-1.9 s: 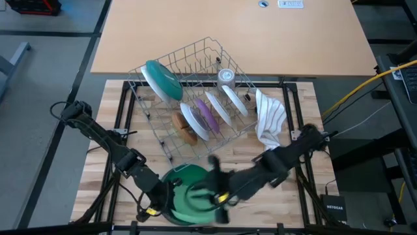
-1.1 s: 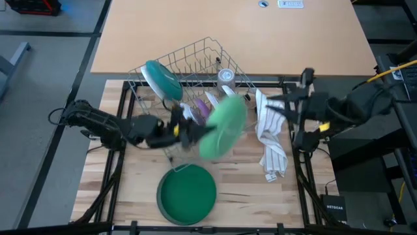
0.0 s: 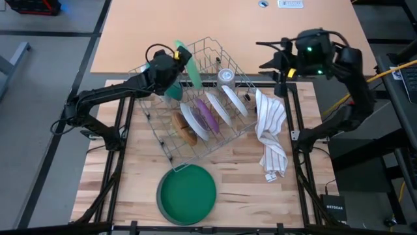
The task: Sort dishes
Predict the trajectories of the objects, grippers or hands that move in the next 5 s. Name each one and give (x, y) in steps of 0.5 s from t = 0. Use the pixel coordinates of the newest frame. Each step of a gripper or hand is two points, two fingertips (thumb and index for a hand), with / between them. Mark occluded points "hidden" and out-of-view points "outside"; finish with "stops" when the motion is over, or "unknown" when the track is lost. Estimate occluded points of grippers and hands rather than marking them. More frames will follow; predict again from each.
light green plate: (188, 65) (182, 64) (181, 64) (181, 66) (180, 69) (177, 72) stops
robot's left gripper: (187, 51)/(187, 51) (181, 49)/(181, 49) (181, 48)/(181, 48) (184, 55)/(185, 54) (184, 60)/(186, 58) (173, 62)/(178, 60) (175, 63)/(180, 63) (194, 113)/(194, 120) (182, 175)/(179, 182) (162, 202)/(156, 208) (165, 197)/(159, 200)
robot's right gripper: (259, 72)/(260, 67) (255, 79)/(255, 75) (252, 80)/(252, 76) (251, 82)/(251, 78) (249, 84)/(249, 80) (248, 84)/(248, 80) (248, 84)/(248, 81) (244, 103)/(244, 99) (243, 147)/(242, 143) (221, 171)/(222, 167) (218, 164)/(220, 161)

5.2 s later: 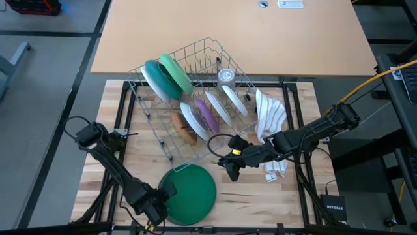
dark green plate: (188, 194) (188, 194) (189, 191) (191, 191) (201, 180) (222, 139) (227, 92) (210, 56) (196, 50) (193, 55) (192, 55)
gray plate: (186, 196) (186, 196) (187, 192) (190, 187) stops
robot's left gripper: (166, 197)/(160, 200) (170, 200)/(164, 203) (168, 200)/(167, 201) (172, 203)/(172, 203) (189, 215)/(189, 215) (225, 165)/(225, 165) (233, 102)/(233, 102) (212, 50)/(212, 50) (203, 48)/(203, 48) (200, 53)/(200, 53) (201, 52)/(201, 52)
robot's right gripper: (218, 164)/(219, 161) (217, 162)/(219, 160) (217, 162)/(219, 160) (213, 157)/(214, 154) (221, 151)/(221, 146) (253, 121)/(254, 116) (272, 86)/(274, 81) (251, 76)/(253, 71) (244, 81)/(245, 77) stops

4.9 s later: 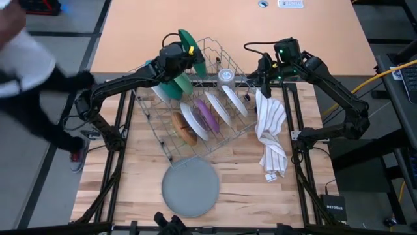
dark green plate: (192, 54) (192, 58) (192, 61) (193, 62) (192, 64) (192, 65) (192, 65) (193, 67) (193, 69) (188, 70) (185, 70)
robot's left gripper: (200, 51)/(200, 51) (203, 56)/(203, 56) (202, 61)/(203, 61) (201, 63)/(202, 63) (201, 64)/(202, 64) (199, 70)/(200, 70) (200, 69)/(201, 69) (198, 71)/(203, 70) (193, 71)/(198, 68) (185, 61)/(189, 59) (191, 70)/(194, 72)
robot's right gripper: (247, 82)/(247, 78) (246, 80)/(246, 76) (244, 82)/(245, 78) (240, 84)/(240, 81) (236, 86)/(236, 83) (236, 86)/(236, 83) (236, 86)/(236, 83) (237, 87)/(237, 84) (237, 87)/(237, 84) (237, 87)/(237, 85) (236, 90)/(236, 88)

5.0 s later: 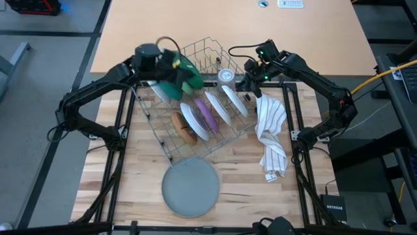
gray plate: (190, 187) (190, 187) (190, 187) (190, 187) (190, 187) (190, 187) (191, 186) (192, 184) (190, 189) (189, 202) (194, 213)
robot's left gripper: (191, 70)/(194, 72) (201, 121)/(200, 128) (182, 190)/(178, 198) (175, 205)/(170, 210) (166, 209)/(161, 213) (167, 197)/(162, 202) (172, 194)/(168, 199) (172, 195)/(170, 198) (172, 209)/(172, 210) (171, 226)/(171, 226) (173, 232)/(173, 232)
robot's right gripper: (236, 90)/(236, 88) (231, 119)/(230, 117) (234, 161)/(232, 158) (227, 179)/(227, 175) (208, 183)/(209, 179) (199, 188)/(200, 184) (198, 185)/(199, 181) (197, 185)/(198, 182) (195, 187)/(196, 184) (194, 187)/(194, 183) (211, 171)/(210, 167)

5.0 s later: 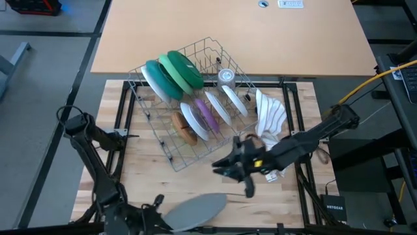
gray plate: (194, 213) (228, 177) (238, 97) (216, 51) (199, 46) (203, 55) (204, 63) (204, 64) (203, 66) stops
robot's left gripper: (173, 232)/(173, 232) (211, 191)/(211, 191) (226, 112)/(226, 112) (214, 50)/(214, 50) (199, 39)/(199, 39) (204, 46)/(204, 46) (202, 53)/(203, 53) (202, 55)/(205, 53) (197, 58)/(201, 57) (190, 59)/(195, 59) (188, 51)/(192, 53)
robot's right gripper: (211, 171)/(210, 167) (258, 140)/(257, 135) (270, 117)/(270, 112) (272, 86)/(274, 82) (261, 75)/(263, 71) (246, 77)/(248, 74) (246, 78)/(247, 74) (246, 78)/(247, 74) (243, 78)/(244, 75) (241, 80)/(243, 77) (244, 75)/(246, 71)

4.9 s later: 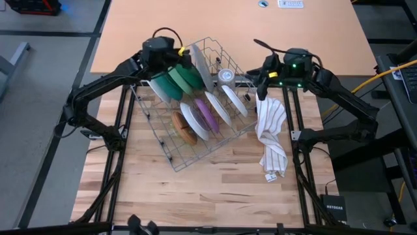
human hand: outside outside (174, 221)/(162, 225) (165, 216)/(155, 219) (158, 211)/(149, 215) outside outside (180, 227)/(171, 223) (180, 222)/(170, 220) (181, 218)/(169, 216) (181, 216)/(170, 215)
robot's left gripper: (184, 49)/(189, 50) (204, 68)/(206, 74) (209, 67)/(210, 73) (202, 50)/(205, 56) (197, 42)/(201, 47) (191, 56)/(195, 56) (194, 54)/(197, 52) (197, 54)/(199, 53) (196, 52)/(196, 52) (192, 47)/(192, 46) (188, 43)/(188, 42)
robot's right gripper: (245, 77)/(247, 73) (234, 74)/(236, 71) (234, 76)/(236, 73) stops

